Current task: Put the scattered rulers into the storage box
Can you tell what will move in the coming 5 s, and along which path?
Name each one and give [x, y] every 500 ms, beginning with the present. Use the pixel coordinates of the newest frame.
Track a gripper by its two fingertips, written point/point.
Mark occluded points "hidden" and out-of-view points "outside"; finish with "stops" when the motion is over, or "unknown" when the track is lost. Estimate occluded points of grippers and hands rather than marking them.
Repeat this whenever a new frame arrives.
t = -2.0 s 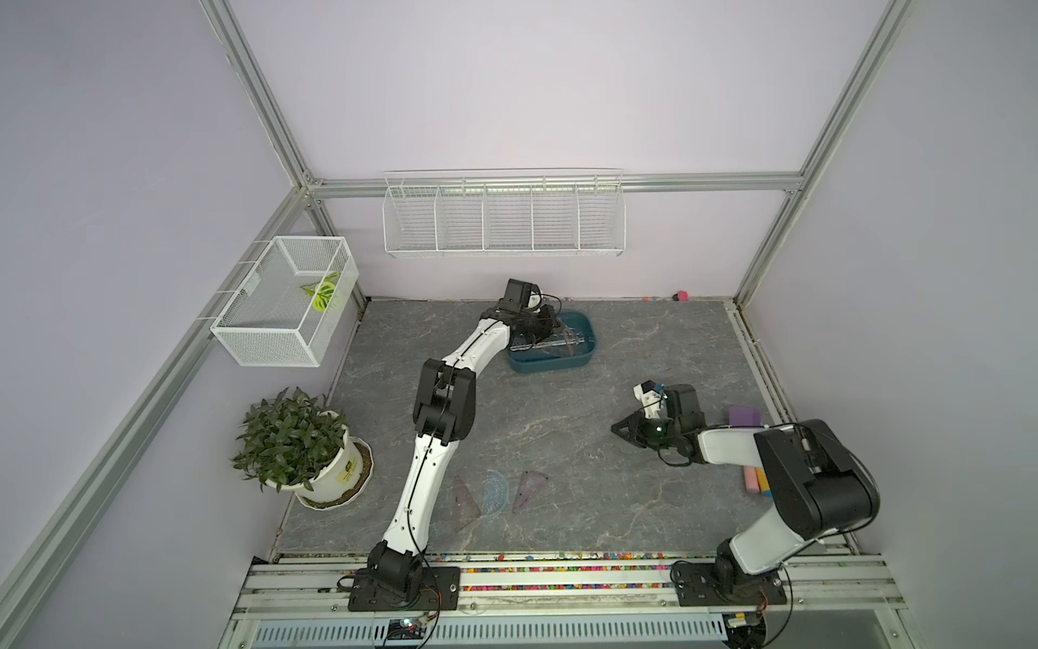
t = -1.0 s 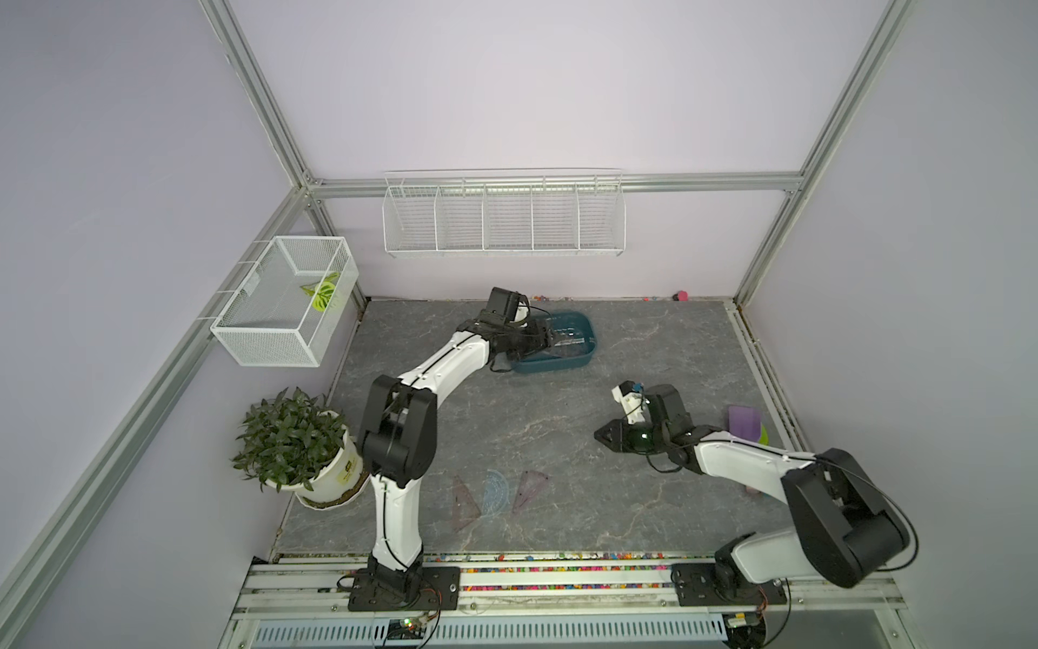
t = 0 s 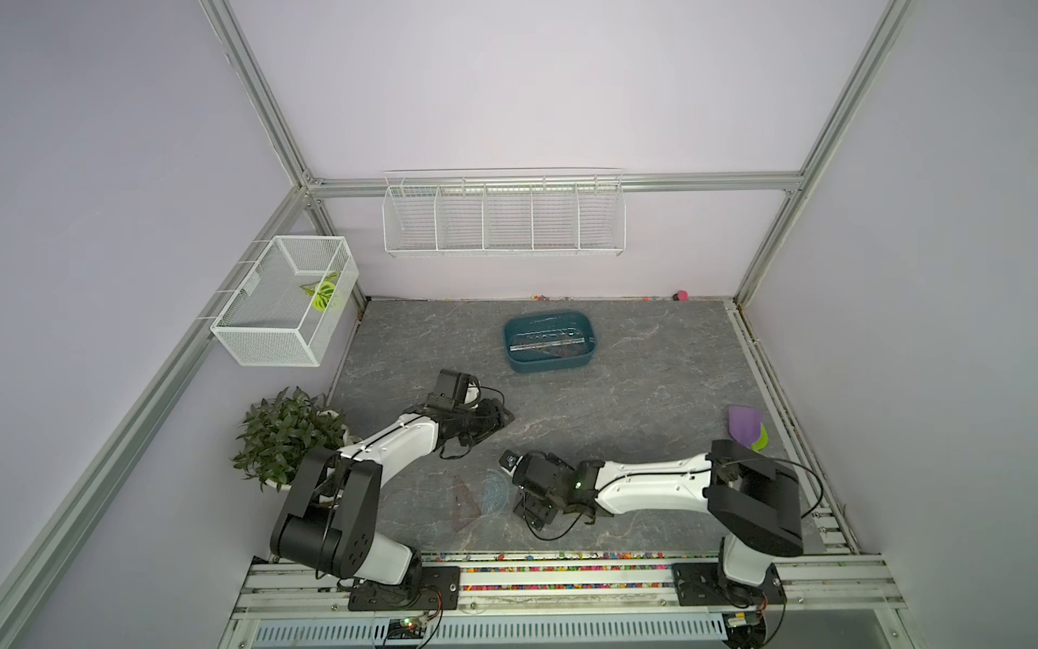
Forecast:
translucent purple triangle ruler: [529, 485] [534, 475] [543, 451] stops
robot's left gripper: [494, 429]/[513, 417] [498, 434]/[517, 421] [522, 426]/[541, 416] [533, 442]/[552, 432] [564, 431]/[580, 422] [529, 435]/[549, 425] [516, 465]/[538, 455] [533, 448]/[553, 438] stops
robot's right gripper: [522, 506]/[545, 470] [536, 474]/[562, 448] [574, 446]/[596, 438] [562, 439]/[577, 434] [575, 452]/[589, 448] [575, 454]/[586, 451] [566, 448]/[576, 445] [565, 449]/[573, 447] [560, 446]/[565, 445] [560, 458]/[563, 457] [556, 455]/[558, 454]

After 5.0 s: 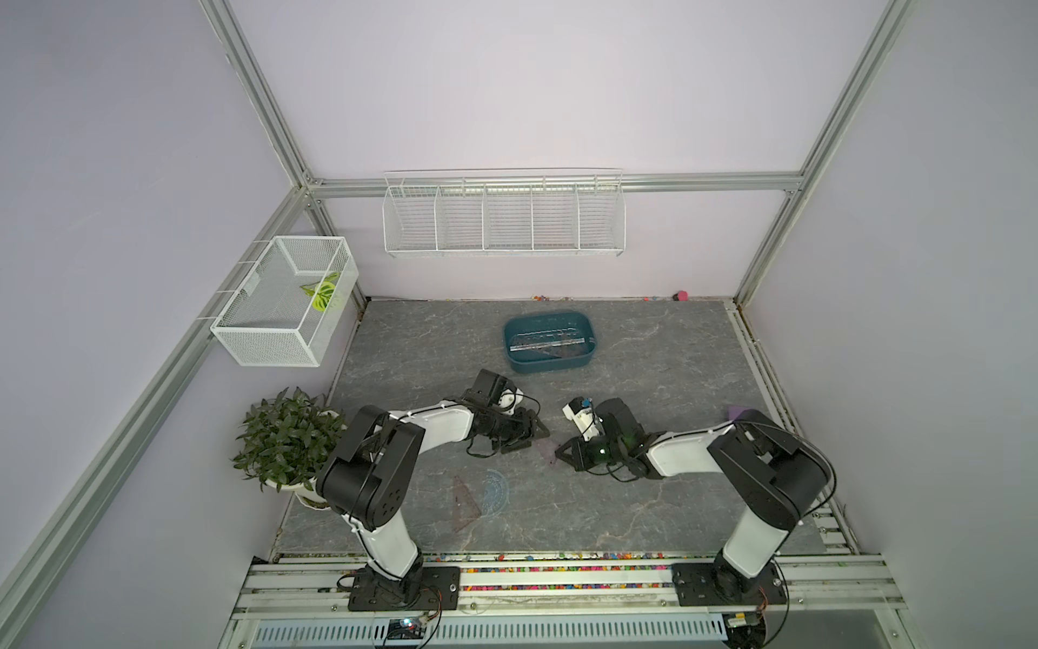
translucent purple triangle ruler: [547, 448] [543, 441] [544, 439] [545, 441] [547, 443] [551, 445] [558, 443] [571, 440] [567, 437] stops
robot's left gripper: [529, 444]/[548, 434] [523, 431]/[543, 422] [514, 421]/[533, 413] [517, 419]/[536, 410] [520, 422]/[539, 414] [541, 442]/[561, 436] [547, 451]/[567, 446] [565, 447]/[583, 441] [545, 440]/[564, 434] [522, 433]/[542, 425] [521, 428]/[541, 420]
robot's right gripper: [556, 455]/[558, 454] [555, 454]/[557, 453] [554, 453]/[556, 452] [561, 442]/[563, 442] [560, 435]/[562, 434] [571, 439]/[574, 439] [583, 439]/[586, 439] [586, 442]/[589, 442] [582, 436]/[583, 436] [577, 436]/[578, 436] [573, 435]/[575, 434]

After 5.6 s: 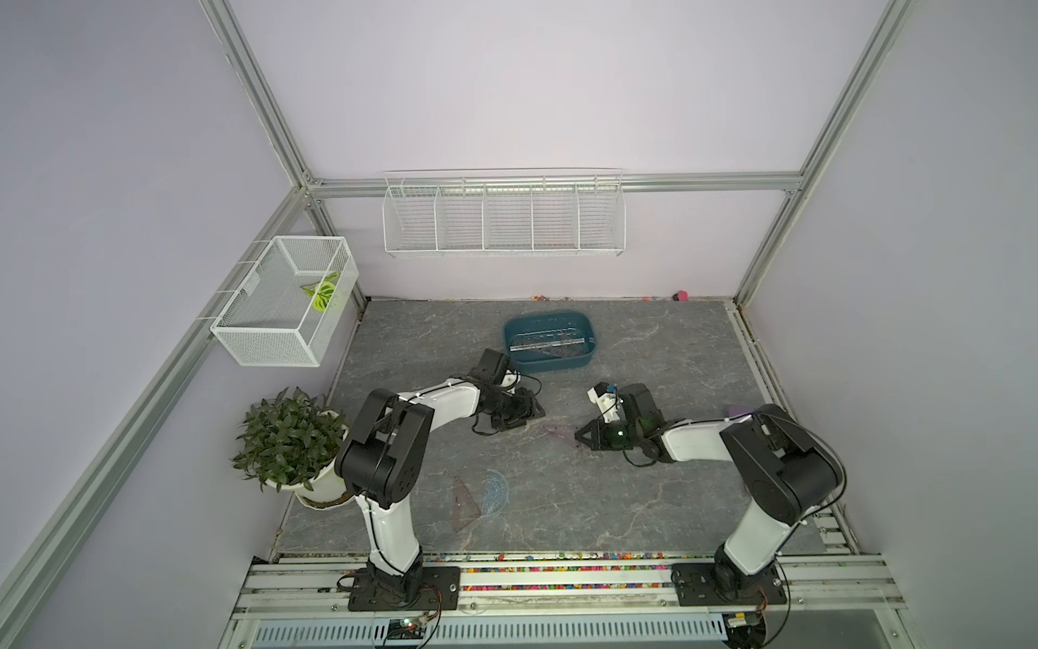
robot's left gripper: [526, 422]/[544, 414] [527, 421]/[546, 412] [528, 421]/[547, 412] [533, 421]/[551, 412] [535, 421]/[553, 413] [545, 435]/[560, 428] [548, 441]/[563, 435] [541, 452]/[557, 445] [540, 475]/[561, 471] [556, 457]/[575, 452] [559, 433]/[576, 426]
robot's right gripper: [576, 436]/[576, 436] [575, 433]/[576, 433] [573, 434]/[574, 434] [576, 434]/[577, 434] [577, 435]/[578, 435] [576, 434]/[577, 433] [579, 434]/[581, 435] [590, 451]/[595, 451] [593, 441]/[599, 441] [589, 437]/[595, 437] [569, 459]/[574, 459]

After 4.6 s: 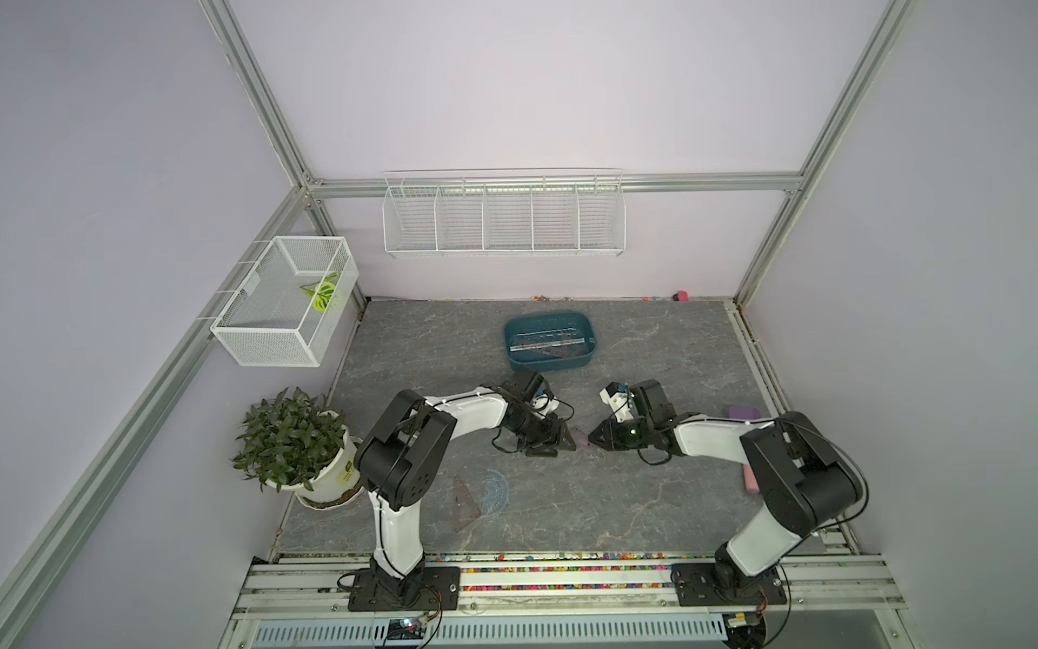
robot's left gripper: [556, 453]/[575, 447] [560, 431]/[577, 425] [568, 421]/[584, 415] [546, 427]/[562, 420] [546, 429]/[561, 421] [557, 435]/[573, 429] [561, 436]/[576, 430] [567, 440]/[582, 434] [575, 450]/[590, 445] [550, 431]/[566, 424] [547, 433]/[563, 426]
robot's right gripper: [589, 439]/[594, 439] [567, 459]/[571, 459] [575, 442]/[580, 442] [584, 439]/[585, 439] [578, 437]/[579, 437] [577, 437]/[577, 437] [575, 435]/[576, 435] [573, 436]/[574, 436] [584, 426]/[586, 426] [585, 442]/[587, 442] [585, 441]/[586, 441]

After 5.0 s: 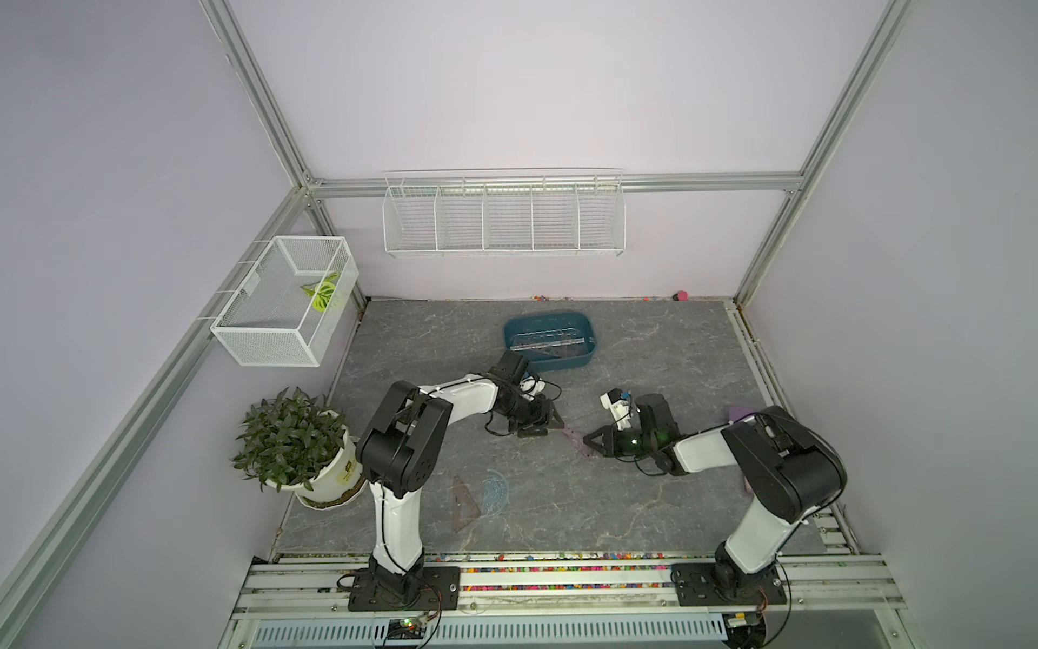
robot's left gripper: [547, 433]/[564, 426] [551, 426]/[568, 420] [552, 420]/[569, 414] [553, 410]/[569, 405] [554, 411]/[570, 408] [551, 416]/[570, 415] [552, 420]/[570, 419] [560, 426]/[576, 425] [566, 430]/[569, 429] [563, 433]/[565, 433] [560, 436]/[567, 435]

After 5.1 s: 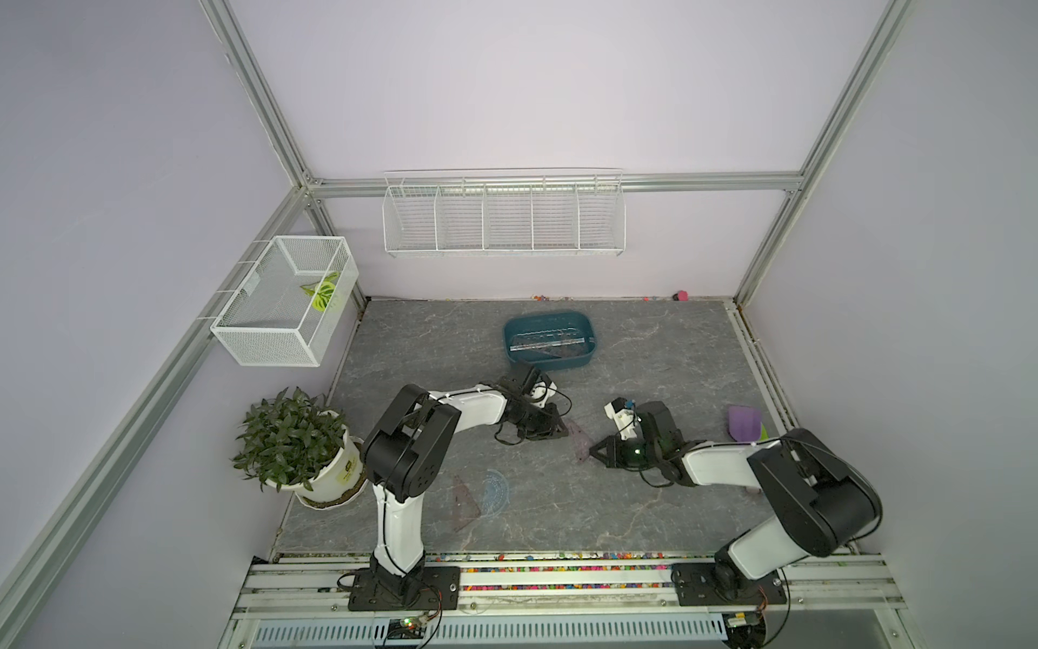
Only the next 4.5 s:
robot's left gripper: [559, 436]/[567, 435] [547, 424]/[561, 419] [548, 407]/[563, 401] [559, 399]/[574, 395] [559, 400]/[574, 398] [561, 404]/[576, 403] [559, 420]/[572, 419] [554, 432]/[568, 431] [535, 441]/[552, 438] [533, 442]/[551, 438]
robot's right gripper: [591, 452]/[592, 452] [587, 449]/[588, 449] [586, 448]/[587, 448] [586, 448]/[587, 448] [586, 449]/[587, 449] [587, 449]/[588, 449] [586, 447]/[587, 447] [589, 445]/[590, 445] [589, 437]/[590, 437] [583, 433]/[585, 433]

